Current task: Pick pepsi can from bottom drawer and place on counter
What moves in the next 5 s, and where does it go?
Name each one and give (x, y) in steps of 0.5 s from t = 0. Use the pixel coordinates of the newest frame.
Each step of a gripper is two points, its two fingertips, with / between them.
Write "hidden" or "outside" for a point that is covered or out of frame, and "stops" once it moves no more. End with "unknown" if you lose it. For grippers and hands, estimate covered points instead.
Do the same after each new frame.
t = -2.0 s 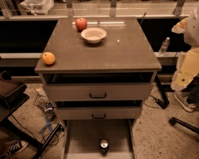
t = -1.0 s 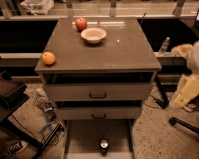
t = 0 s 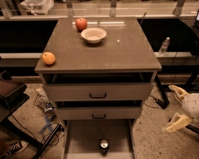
robot gripper with yellow fingers: (169, 87)/(163, 130) (166, 91)/(159, 133) (160, 99)/(151, 136) (152, 105)/(144, 139) (146, 116)/(135, 146) (144, 118)/(134, 147) (135, 124)/(126, 152) (124, 129)/(117, 158) (117, 131)/(110, 158) (109, 134)/(104, 157) (103, 138)/(100, 153)

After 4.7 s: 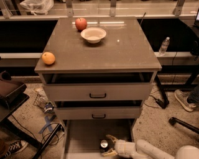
dark blue pepsi can: (104, 147) (102, 148) (104, 148) (110, 145) (123, 133) (136, 121) (150, 109) (159, 102) (162, 92) (168, 78) (166, 60)
robot gripper with yellow fingers: (107, 136)/(102, 154) (102, 139)/(98, 152) (102, 140)/(99, 151) (107, 136)/(106, 146) (121, 123)/(119, 133) (134, 111)/(132, 120) (148, 98)/(145, 107) (157, 90)/(153, 98) (161, 80)/(157, 87) (167, 65)/(163, 71) (166, 47)/(162, 51)

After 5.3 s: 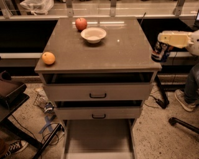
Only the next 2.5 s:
dark blue pepsi can: (163, 47) (149, 38) (138, 36) (129, 37) (126, 38) (126, 38)
robot gripper with yellow fingers: (162, 33)/(159, 37) (147, 25)/(143, 28) (135, 24)/(133, 27) (126, 26)/(124, 29) (123, 27)/(121, 30) (123, 27)/(120, 30)

